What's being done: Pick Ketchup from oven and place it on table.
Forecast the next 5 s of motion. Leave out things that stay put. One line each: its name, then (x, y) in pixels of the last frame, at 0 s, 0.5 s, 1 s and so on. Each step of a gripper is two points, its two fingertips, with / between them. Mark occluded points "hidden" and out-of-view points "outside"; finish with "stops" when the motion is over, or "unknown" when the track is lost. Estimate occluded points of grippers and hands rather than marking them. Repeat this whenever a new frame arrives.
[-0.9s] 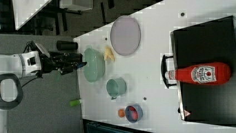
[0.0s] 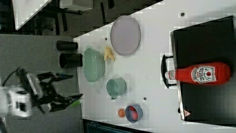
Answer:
red ketchup bottle: (201, 74) (201, 74) (200, 75) (199, 76) (197, 77) (176, 75) (146, 73) (99, 61) (115, 66) (130, 72) (141, 75)
black robot gripper: (73, 76)/(83, 95) (122, 69)/(130, 91) (151, 67)/(155, 90) (171, 67)/(173, 89) (191, 67)/(190, 88) (178, 65)/(177, 86) (151, 62)/(150, 83) (98, 52)/(105, 65) (113, 58)/(119, 70) (128, 64)/(133, 76) (130, 65)/(136, 76)

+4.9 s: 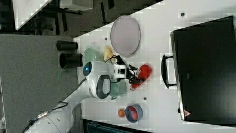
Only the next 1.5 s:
red ketchup bottle: (142, 76) (138, 74) (135, 72) (136, 72)
black robot gripper: (139, 69)/(144, 80) (100, 53)/(109, 63) (79, 49)/(89, 61) (85, 64)/(91, 79)

